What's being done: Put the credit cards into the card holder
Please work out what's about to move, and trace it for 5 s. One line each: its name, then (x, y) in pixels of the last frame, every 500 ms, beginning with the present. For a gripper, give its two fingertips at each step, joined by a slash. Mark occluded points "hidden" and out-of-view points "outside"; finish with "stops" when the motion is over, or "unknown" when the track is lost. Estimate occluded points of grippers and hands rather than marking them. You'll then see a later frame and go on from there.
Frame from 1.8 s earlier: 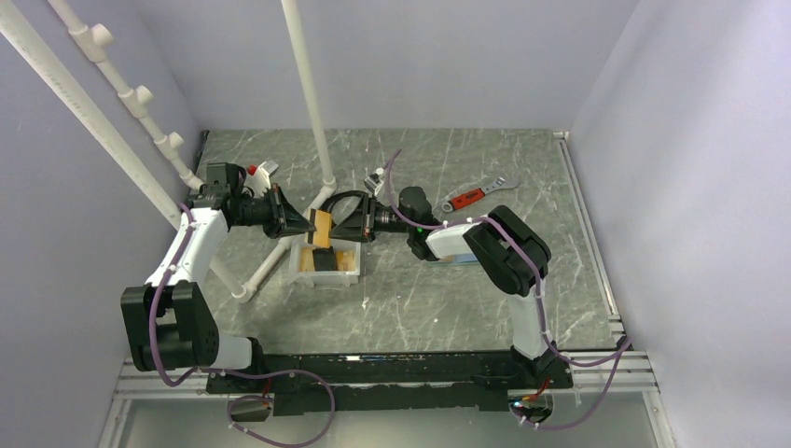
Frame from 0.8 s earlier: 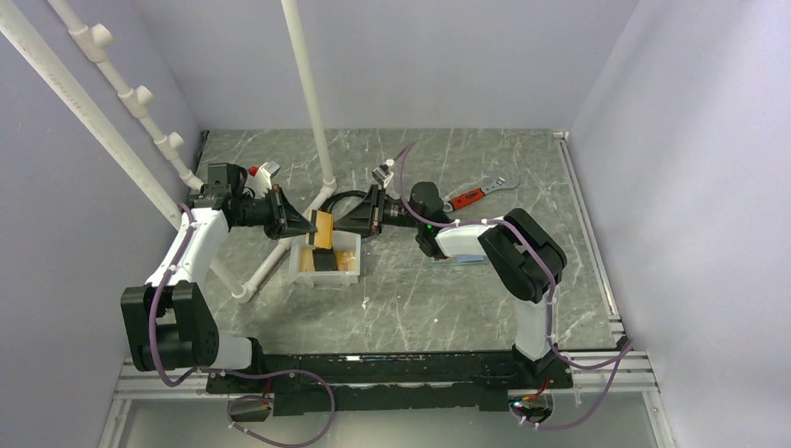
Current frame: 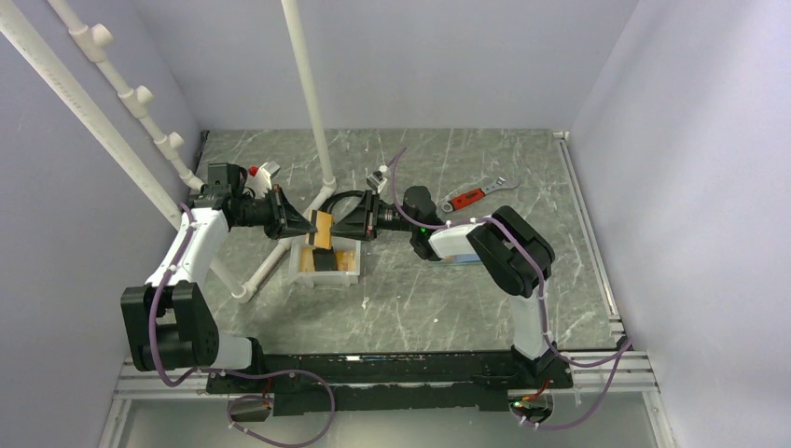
gold card with black stripe: (320, 229) (319, 228) (318, 228) (318, 228) (319, 230) (321, 238) (326, 247) (337, 236) (354, 236) (390, 239) (431, 244)
silver card: hidden hidden hidden hidden hidden hidden (323, 252) (330, 262) (335, 262) stops
robot's left gripper: (315, 229)/(315, 229) (315, 228)/(315, 228) (315, 228)/(315, 228) (315, 227)/(315, 227) (315, 233)/(315, 233) (314, 238)/(314, 238) (309, 252)/(318, 243) (315, 250)/(326, 240) (344, 236)/(349, 231) (372, 238)/(372, 238) (443, 243)/(443, 243)
robot's right gripper: (331, 229)/(332, 232) (328, 229)/(329, 232) (327, 228)/(328, 232) (325, 227)/(326, 230) (325, 234)/(325, 235) (325, 237)/(325, 238) (331, 245)/(331, 245) (343, 235)/(343, 235) (363, 235)/(363, 235) (403, 225)/(408, 228) (471, 245)/(474, 247)

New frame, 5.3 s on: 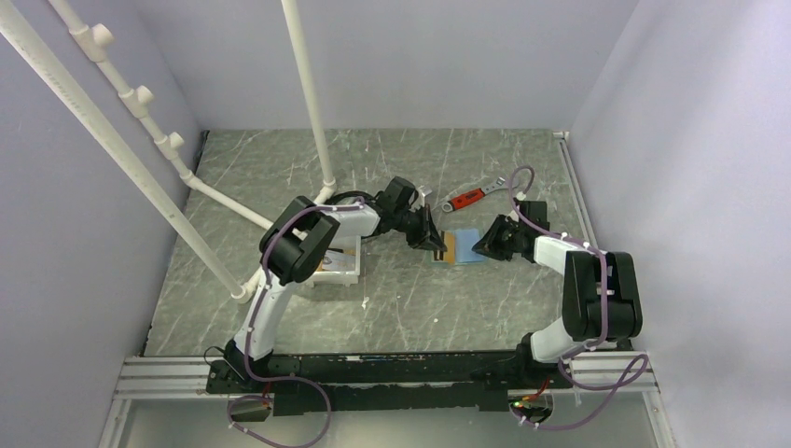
gold card with black stripe: (444, 245) (447, 245) (451, 244) (454, 244) (460, 244) (461, 244) (463, 245) (465, 245) (468, 247) stops
robot's left gripper: (446, 250)/(446, 250) (451, 248)/(451, 248) (453, 246)/(453, 246) (453, 247)/(453, 247) (460, 247)/(460, 247) (457, 250)/(464, 246) (460, 251)/(475, 246) (454, 252)/(472, 246) (461, 251)/(480, 246) (465, 254)/(484, 249) (454, 255)/(475, 251)

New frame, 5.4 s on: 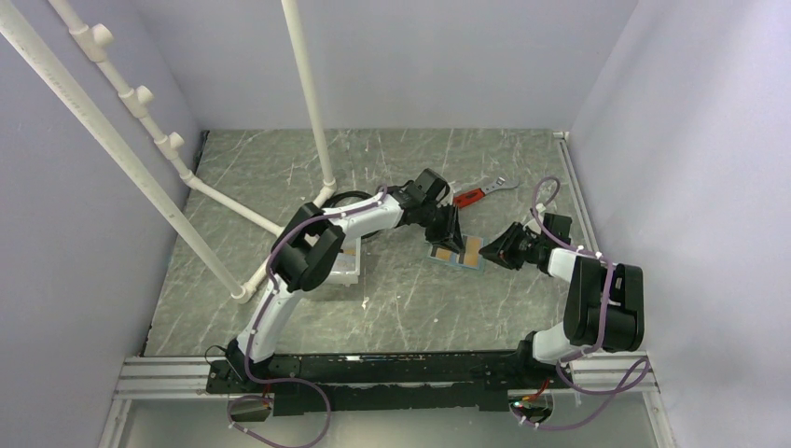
gold card with black stripe: (470, 251) (469, 250) (468, 250) (466, 249) (446, 248) stops
robot's left gripper: (460, 252)/(464, 251) (455, 257)/(456, 257) (456, 258)/(456, 258) (454, 258)/(459, 257) (421, 245)/(436, 241) (319, 244)/(351, 239) (303, 257)/(335, 248) (310, 260)/(340, 253) (327, 258)/(343, 252) (331, 255)/(333, 254) (341, 246)/(341, 246)
robot's right gripper: (481, 250)/(484, 254) (479, 253)/(482, 256) (476, 250)/(481, 255) (470, 250)/(474, 254) (435, 232)/(440, 235) (411, 228)/(419, 230) (361, 252)/(372, 253) (350, 250)/(361, 252) (353, 252)/(355, 253) stops

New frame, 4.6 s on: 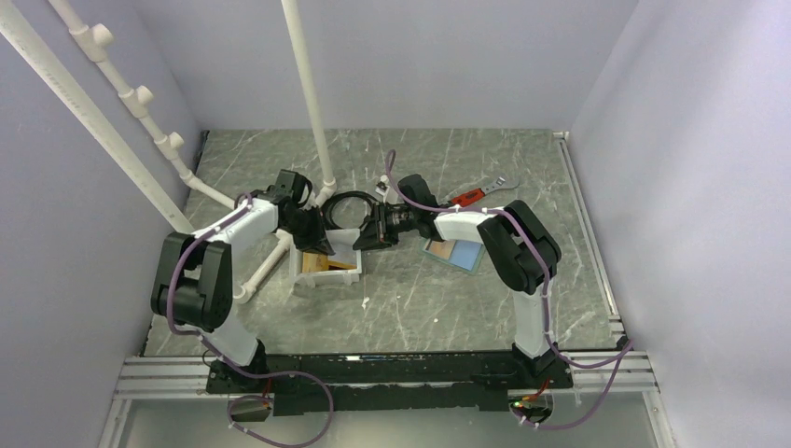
silver card: (340, 252) (341, 250) (333, 243) (324, 236) (318, 229) (320, 230) (320, 230) (323, 232) (325, 237) (340, 240) (363, 263)
black card: (337, 264) (336, 262) (336, 261) (336, 261) (336, 261) (336, 261) (336, 261) (336, 261) (308, 265) (277, 283) (266, 297)
gold card: (340, 259) (341, 256) (333, 249) (324, 242) (319, 235) (321, 236) (321, 236) (324, 240) (322, 253) (327, 262) (332, 262)
robot's left gripper: (332, 253)/(333, 252) (341, 246)/(341, 246) (329, 243)/(329, 243) (309, 233)/(309, 233) (306, 228)/(306, 228) (308, 229)/(308, 229) (308, 229)/(308, 229) (310, 232)/(310, 232) (307, 240)/(309, 239) (301, 249)/(319, 238) (344, 254)/(358, 253)
robot's right gripper: (353, 249)/(355, 250) (352, 248)/(354, 249) (351, 247)/(355, 247) (345, 237)/(353, 239) (340, 233)/(342, 240) (337, 237)/(338, 241) (337, 239)/(339, 244) (332, 238)/(333, 243) (331, 240)/(331, 240) (354, 239)/(354, 239) (374, 271)/(374, 271)

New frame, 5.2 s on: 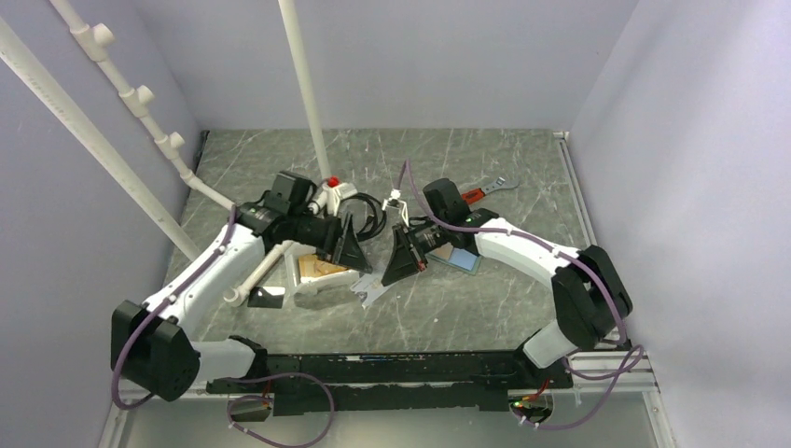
silver card: (372, 286) (378, 279) (399, 233) (422, 227) (464, 250) (466, 251) (465, 251) (463, 250) (462, 249) stops
robot's left gripper: (361, 267)/(371, 269) (381, 278)/(381, 278) (400, 232)/(400, 232) (415, 225)/(418, 224) (429, 242)/(432, 241) (439, 241)/(440, 241) stops
robot's right gripper: (382, 282)/(382, 282) (393, 280)/(393, 276) (398, 251)/(398, 251) (417, 238)/(417, 238) (460, 261)/(460, 262) (460, 262)/(460, 262) (459, 261)/(459, 261) (458, 259)/(458, 259) (458, 258)/(458, 258) (456, 256)/(456, 256) (453, 252)/(453, 252)

